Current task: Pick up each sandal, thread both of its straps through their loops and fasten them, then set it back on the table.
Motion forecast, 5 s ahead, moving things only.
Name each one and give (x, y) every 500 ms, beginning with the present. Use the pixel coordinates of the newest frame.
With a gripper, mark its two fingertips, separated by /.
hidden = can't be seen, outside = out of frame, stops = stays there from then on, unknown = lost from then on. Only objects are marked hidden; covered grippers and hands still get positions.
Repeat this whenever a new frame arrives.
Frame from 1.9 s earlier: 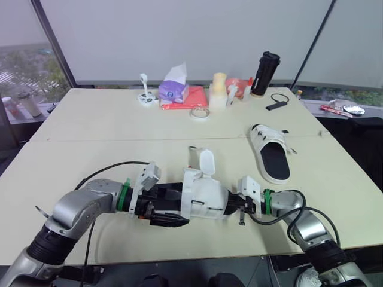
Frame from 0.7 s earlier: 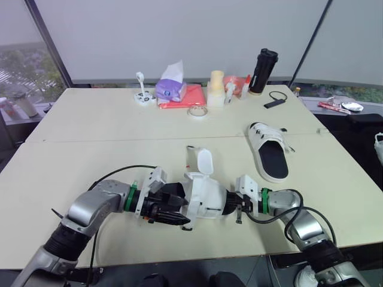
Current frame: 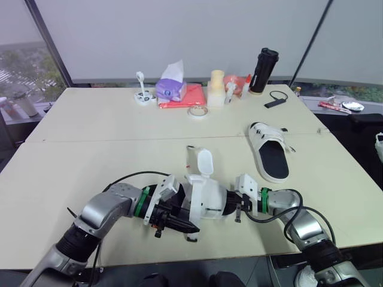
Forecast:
left gripper: (200, 230)/(196, 225) (200, 209)/(196, 207) (194, 170)/(192, 170) (199, 177)/(196, 177) (199, 185)/(196, 184) (200, 186)/(197, 185) (199, 189)/(195, 187) (197, 199)/(194, 196) (185, 210)/(187, 194) (180, 229)/(182, 201) (184, 242)/(183, 213)

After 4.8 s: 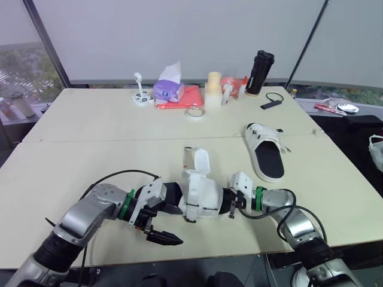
left gripper: (183, 242)/(183, 213) (185, 242)/(183, 214) (187, 242)/(183, 214) (189, 241)/(182, 214) (190, 237)/(182, 213) (192, 233)/(182, 212) (187, 242)/(178, 226) (180, 255)/(174, 244) (173, 267)/(170, 261) (188, 245)/(185, 241) (203, 194)/(200, 195)

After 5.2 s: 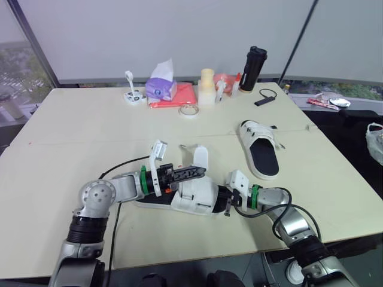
white sandal with black insole: (181, 193) (181, 193) (181, 193) (181, 193) (181, 193) (181, 193) (180, 193) (182, 189) (184, 185) (186, 181) (184, 186)
left gripper: (206, 170)/(203, 175) (199, 151)/(196, 154) (188, 159)/(182, 156) (193, 160)/(189, 158) (195, 158)/(192, 159) (193, 156)/(190, 159) (192, 157)/(190, 159) (193, 149)/(191, 151) (194, 138)/(192, 141) (195, 127)/(193, 130) (202, 138)/(200, 141)
right gripper: (208, 194)/(209, 202) (208, 194)/(209, 202) (207, 194)/(208, 202) (207, 194)/(208, 202) (207, 193)/(208, 201) (207, 193)/(208, 200) (206, 192)/(207, 200) stops

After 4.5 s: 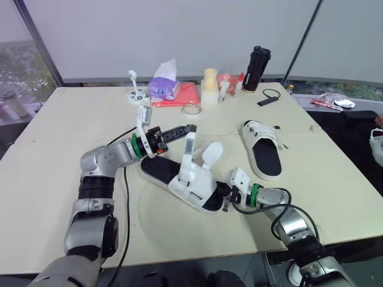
white sandal with black insole: (186, 181) (184, 186) (181, 191) (179, 196) stops
left gripper: (195, 127)/(193, 130) (202, 138)/(200, 141) (210, 149)/(207, 152) (217, 160)/(214, 163) (201, 145)/(199, 149) (188, 147)/(186, 151) (187, 164)/(185, 166) (184, 168)/(180, 166) (169, 129)/(165, 129) (187, 141)/(183, 140) (201, 143)/(196, 142)
right gripper: (208, 187)/(208, 194) (207, 189)/(207, 197) (206, 192)/(206, 200) (205, 195)/(206, 203) stops

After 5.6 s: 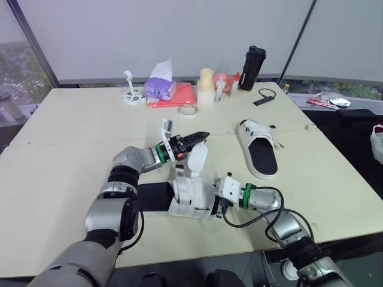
white sandal with black insole: (177, 197) (179, 197) (181, 197) (183, 197) (181, 198) (181, 198) (185, 198) (187, 198) (187, 197) (185, 197) (181, 197)
left gripper: (210, 133)/(206, 135) (208, 158)/(206, 156) (206, 178)/(207, 170) (203, 171)/(210, 145) (191, 187)/(188, 159) (189, 220)/(183, 195) (209, 238)/(198, 217) (218, 233)/(208, 219) (217, 224)/(212, 218) (215, 209)/(212, 208) (212, 188)/(208, 187)
right gripper: (202, 195)/(203, 203) (205, 193)/(205, 201) (208, 191)/(207, 199) (210, 190)/(209, 197) (207, 189)/(206, 197) (208, 189)/(207, 197) (212, 190)/(211, 198) (213, 191)/(212, 198) (213, 190)/(212, 198) (211, 190)/(209, 198) (207, 190)/(206, 197)

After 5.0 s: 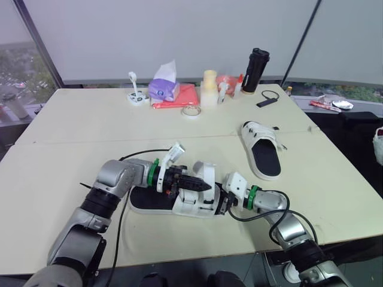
left gripper: (212, 188)/(208, 187) (210, 196)/(207, 193) (208, 198)/(205, 196) (207, 199)/(204, 197) (206, 201)/(203, 198) (204, 202)/(202, 199) (202, 204)/(200, 201) (204, 204)/(202, 201) (204, 203)/(202, 200) (201, 205)/(200, 202) (206, 211)/(205, 207)

